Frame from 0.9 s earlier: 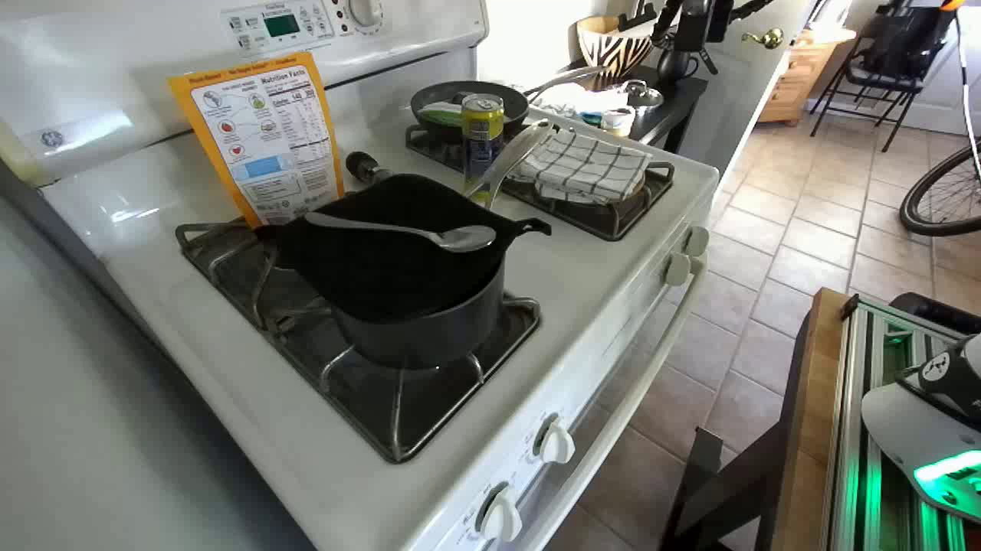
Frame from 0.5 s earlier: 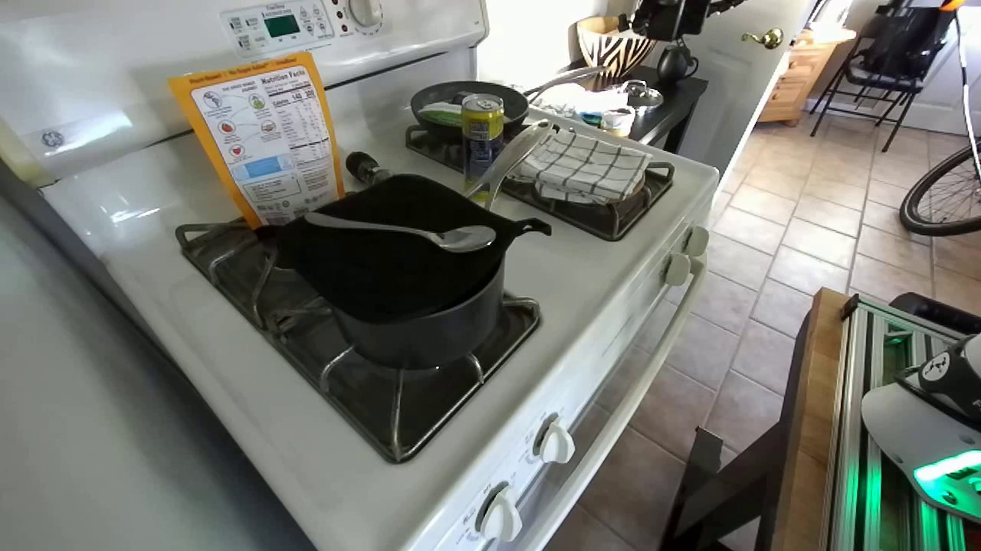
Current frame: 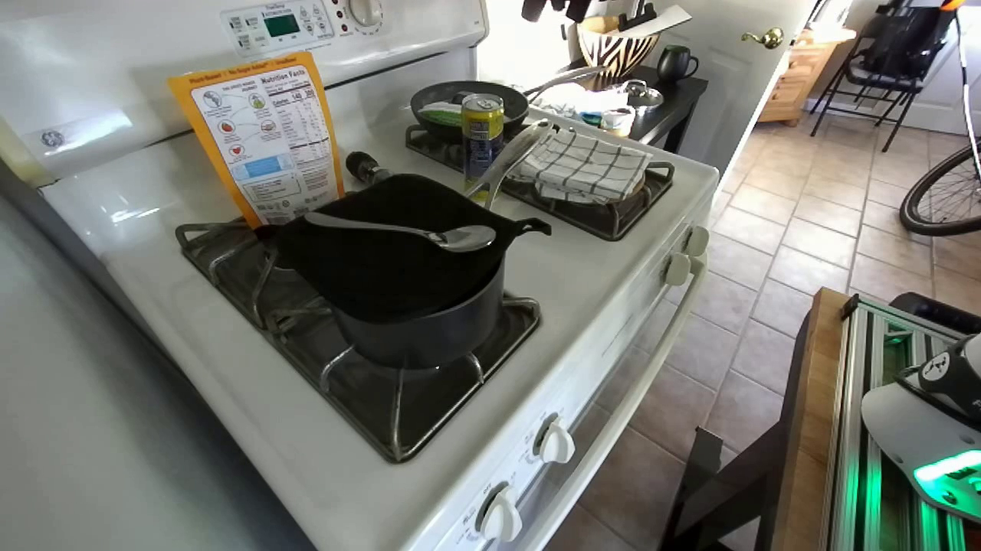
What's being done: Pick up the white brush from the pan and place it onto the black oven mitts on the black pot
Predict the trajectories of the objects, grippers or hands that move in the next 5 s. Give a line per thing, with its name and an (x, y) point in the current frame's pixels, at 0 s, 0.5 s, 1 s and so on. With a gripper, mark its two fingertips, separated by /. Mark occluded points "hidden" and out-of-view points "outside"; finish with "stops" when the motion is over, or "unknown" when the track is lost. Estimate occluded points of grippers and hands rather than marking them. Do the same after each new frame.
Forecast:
white brush with green bristles: (451, 116) (451, 116) (451, 116) (451, 116) (451, 116) (451, 116) (450, 111) (443, 71) hidden hidden hidden
gripper: (572, 19)/(532, 23) (537, 23)/(503, 34) (533, 13)/(499, 24) (494, 42)/(459, 55) (477, 84)/(449, 97) (477, 106)/(451, 119) (466, 115)/(454, 121) (459, 75)/(447, 80) outside outside outside

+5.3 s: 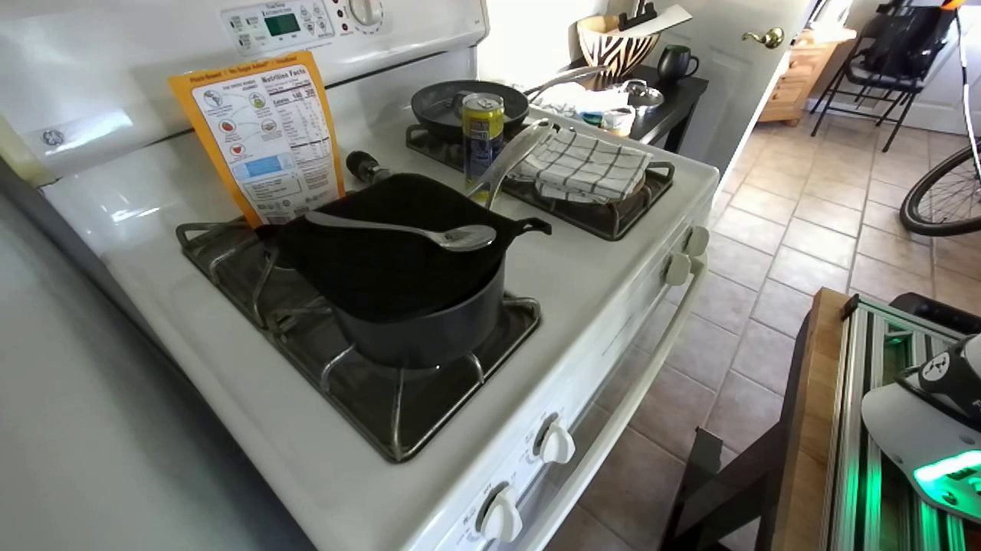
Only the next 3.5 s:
white brush with green bristles: hidden (375, 3) (351, 18) (368, 154) (381, 222) (385, 257) (388, 268) (389, 269)
gripper: outside outside (395, 9)/(404, 26) (408, 149)/(422, 176) (416, 190)/(430, 216) (413, 233)/(427, 260) (409, 240)/(421, 267) (399, 214)/(422, 270)

